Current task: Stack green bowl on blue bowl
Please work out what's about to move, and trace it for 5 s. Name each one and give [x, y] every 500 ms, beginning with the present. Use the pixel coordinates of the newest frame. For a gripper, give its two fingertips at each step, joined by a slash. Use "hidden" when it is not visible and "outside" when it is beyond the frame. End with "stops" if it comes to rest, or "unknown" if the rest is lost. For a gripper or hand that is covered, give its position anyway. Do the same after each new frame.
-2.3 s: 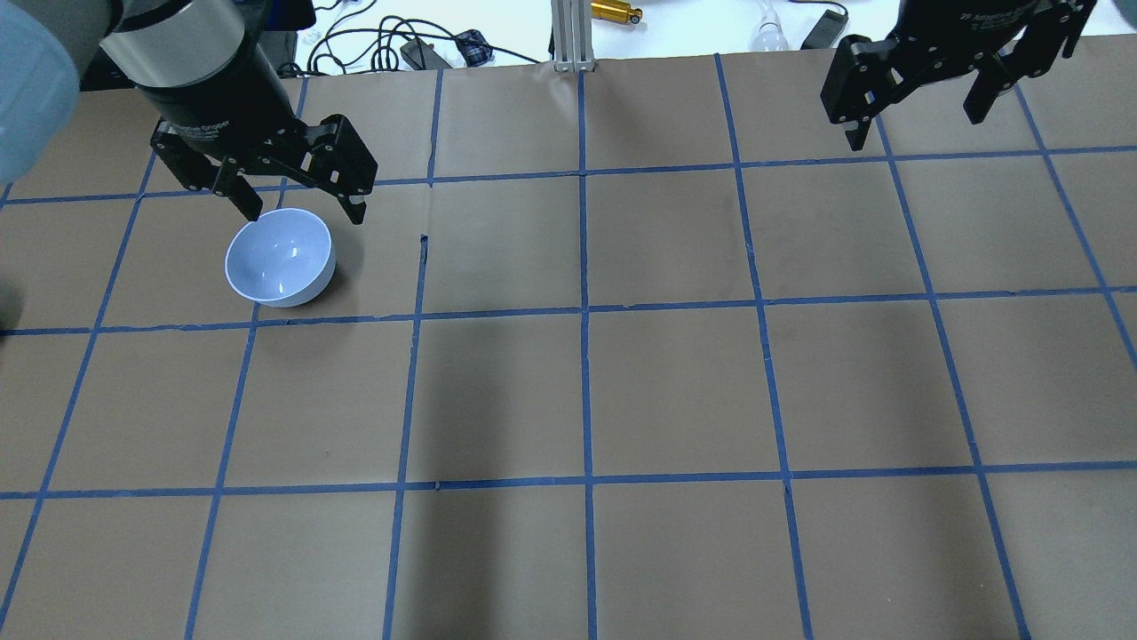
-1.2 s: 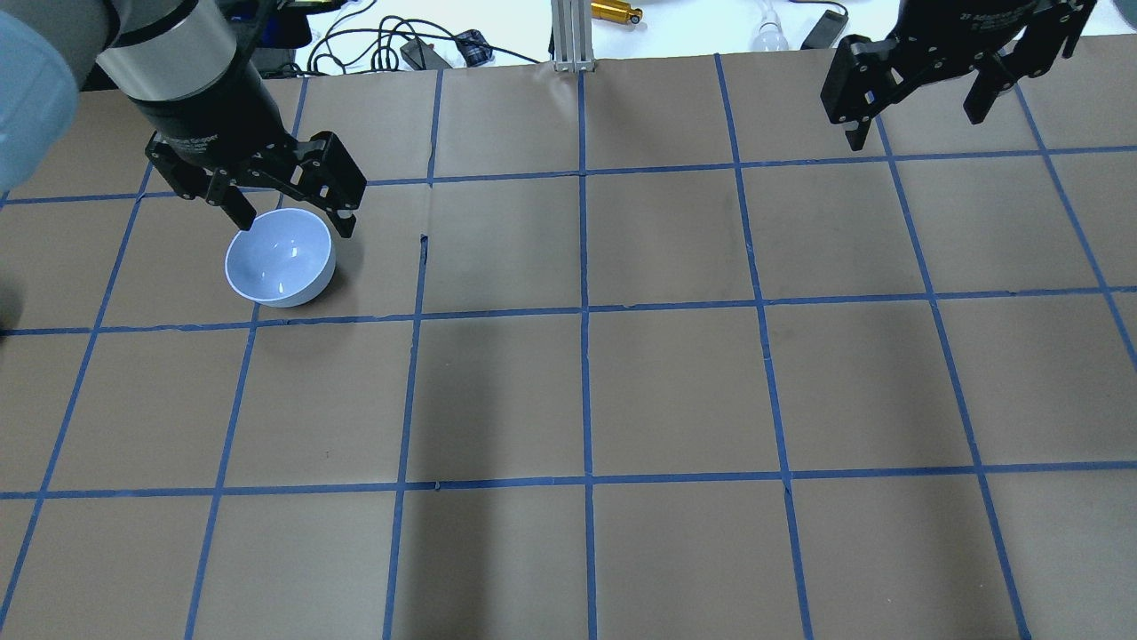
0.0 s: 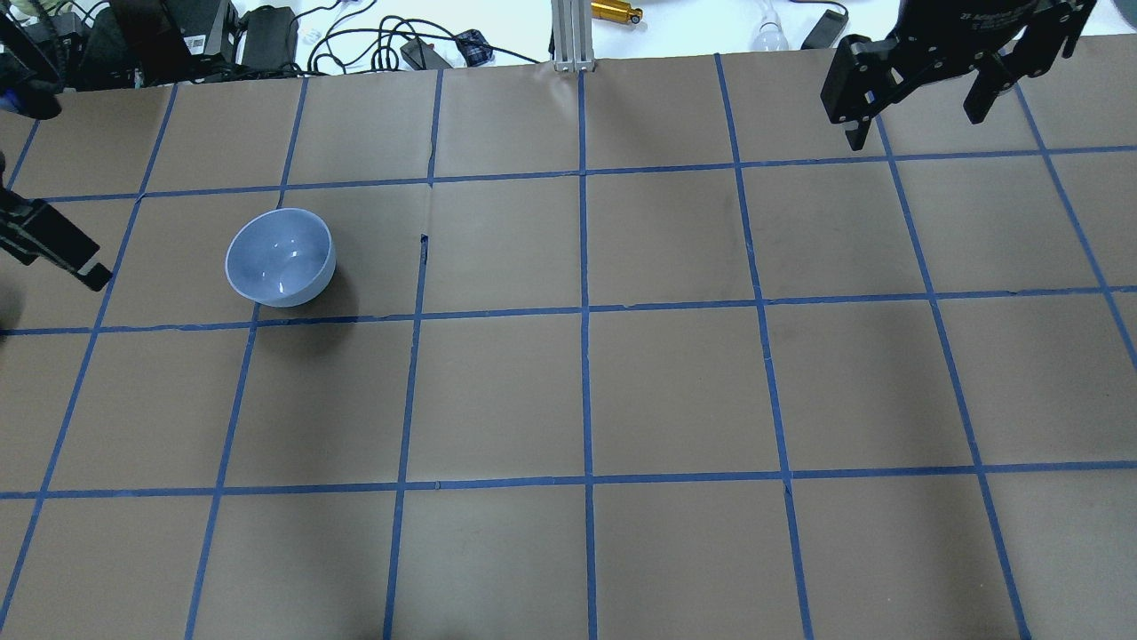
robot's left gripper: [39, 258]/[102, 282] outside outside outside outside outside outside outside outside outside outside

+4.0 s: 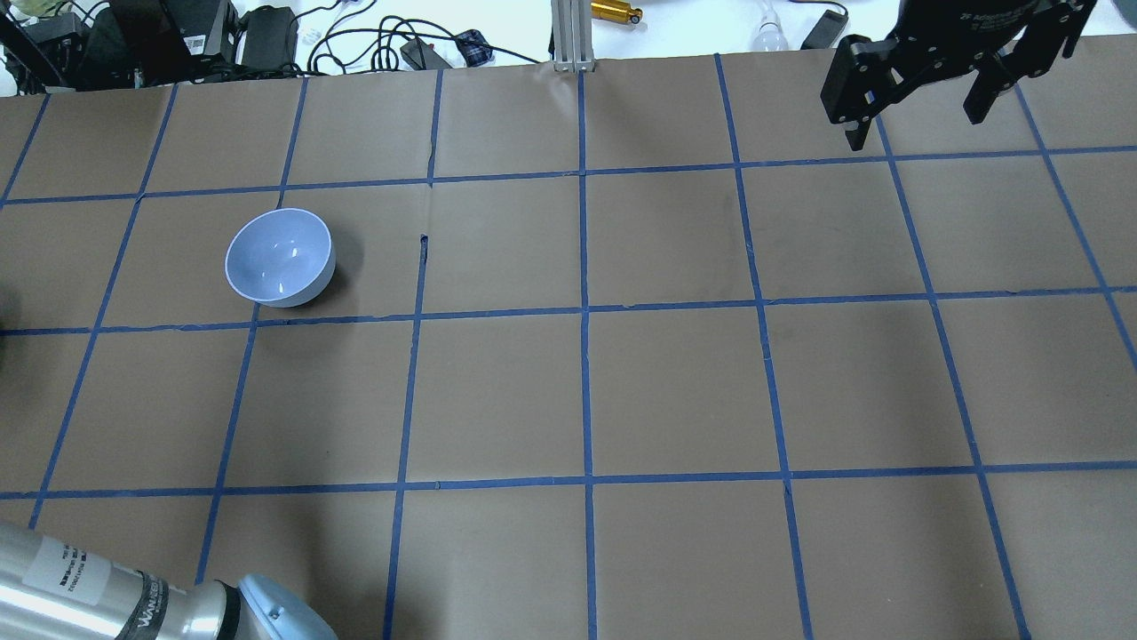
green bowl: hidden hidden hidden hidden hidden hidden [101, 176] [185, 205] [247, 228] [260, 240] [272, 253]
robot's left gripper: outside outside outside outside outside outside [115, 213]/[113, 216] [205, 254]/[204, 258] [233, 283]/[231, 286] [238, 285]/[237, 288] [243, 272]/[235, 300]

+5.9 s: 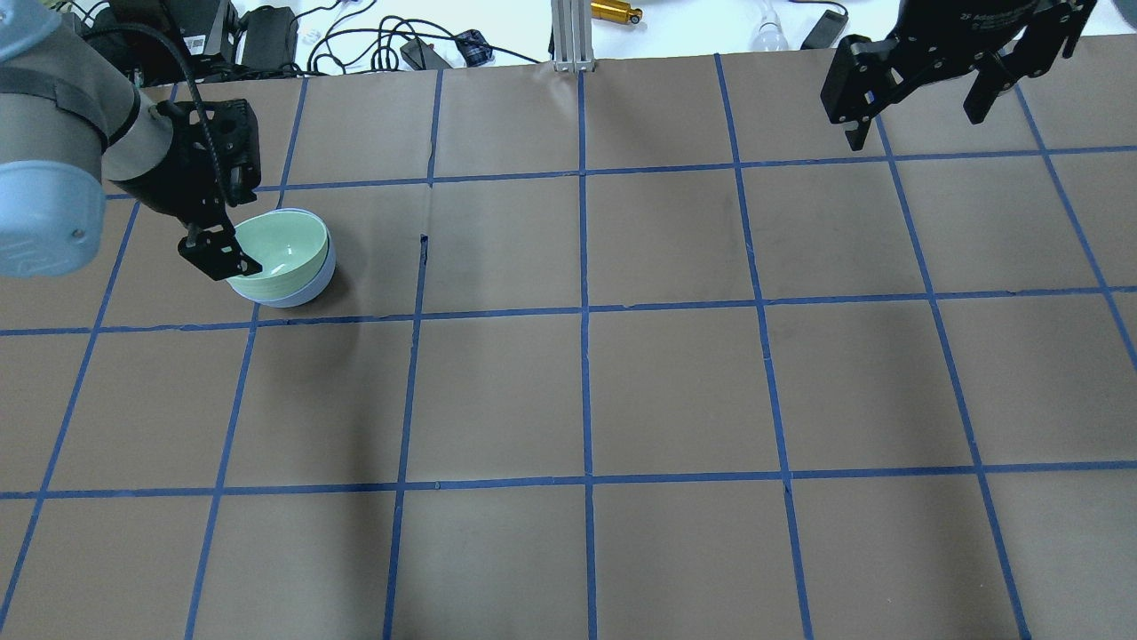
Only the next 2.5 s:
robot's left gripper: [252, 210]/[254, 275] [266, 189]/[305, 242] [270, 196]/[343, 228] [253, 222]/[346, 233] [242, 234]/[335, 242] [238, 226]/[331, 231]

